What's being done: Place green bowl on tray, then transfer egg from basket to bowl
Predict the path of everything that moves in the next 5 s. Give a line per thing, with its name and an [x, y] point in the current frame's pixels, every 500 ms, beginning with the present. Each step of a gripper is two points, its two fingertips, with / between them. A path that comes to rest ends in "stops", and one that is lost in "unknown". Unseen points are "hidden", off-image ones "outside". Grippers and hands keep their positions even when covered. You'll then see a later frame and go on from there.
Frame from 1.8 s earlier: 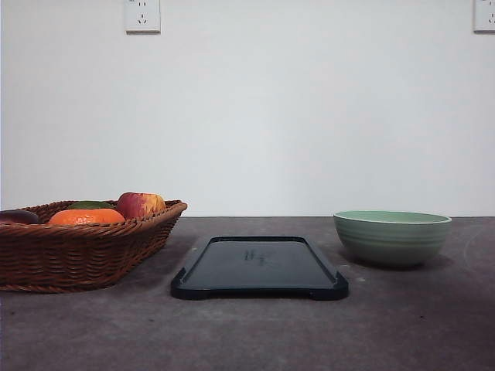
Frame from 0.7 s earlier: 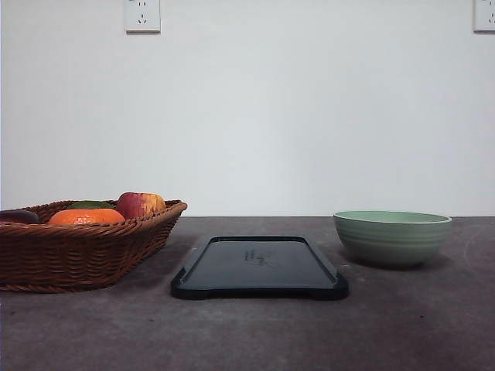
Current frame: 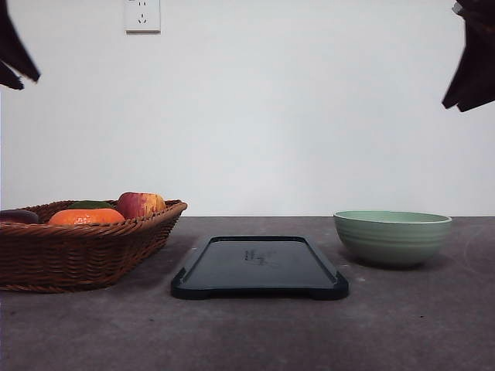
green ribbed bowl: [392, 238] [392, 238] [392, 238] [392, 238] [392, 238] [349, 187] [279, 164] [265, 188] [257, 213] [250, 237] [250, 237]
robot's right gripper: [434, 106]/[459, 113] [454, 113]/[474, 117] [435, 142]/[457, 147] [425, 200]/[446, 204] [436, 227]/[437, 227] [416, 166]/[417, 166] [312, 146]/[312, 147] [284, 198]/[284, 198] [286, 217]/[290, 218] [287, 176]/[301, 179] [288, 128]/[302, 132]

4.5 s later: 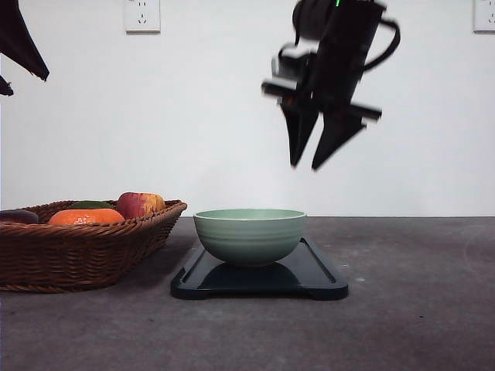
robot's left gripper: [17, 86]/[42, 75] [17, 86]/[42, 75] [36, 90]/[60, 78] [66, 122]/[94, 116] [81, 185]/[113, 184] [73, 228]/[105, 229] [78, 236]/[105, 237] [78, 236]/[105, 237] [88, 228]/[99, 228] [76, 232]/[104, 233] [71, 247]/[100, 248]
robot's right gripper: [287, 176]/[301, 179] [288, 128]/[302, 132] [373, 136]/[388, 140] [378, 125]/[394, 129] stops

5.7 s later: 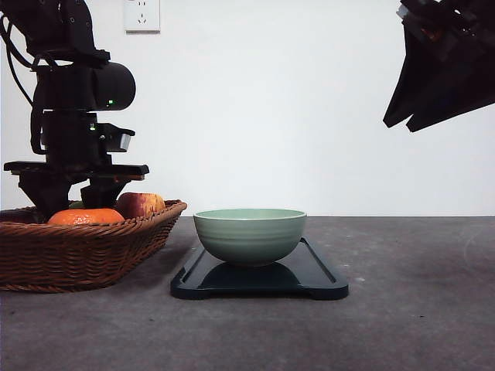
brown egg: hidden [111, 143] [212, 128] [248, 188] [243, 219] hidden hidden hidden hidden hidden hidden
robot's left gripper: [78, 247]/[94, 248] [119, 151]/[134, 149] [221, 131]/[235, 126] [253, 196]/[268, 194] [249, 228]/[265, 228] [251, 248]/[280, 249] [257, 204]/[285, 202] [227, 116]/[255, 109] [110, 131]/[142, 120] [63, 137]/[63, 137] [63, 136]/[63, 136]
robot's right gripper: [379, 125]/[395, 130] [379, 125]/[395, 130] [379, 125]/[395, 130] [380, 126]/[396, 130] [380, 126]/[396, 130] [380, 126]/[396, 131] [384, 132]/[400, 137] [387, 137]/[403, 141] [387, 137]/[403, 141] [395, 139]/[396, 140] [393, 138]/[395, 138]

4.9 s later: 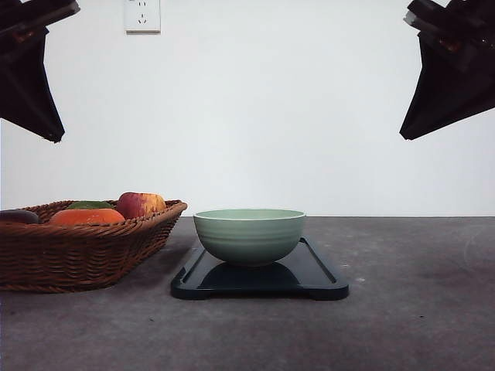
robot's left gripper: [63, 136]/[63, 136] outside outside outside stops
robot's right gripper: [393, 138]/[395, 138] [393, 138]/[395, 138] [393, 138]/[395, 138] [393, 137]/[395, 138] [410, 125]/[411, 125] outside outside stops

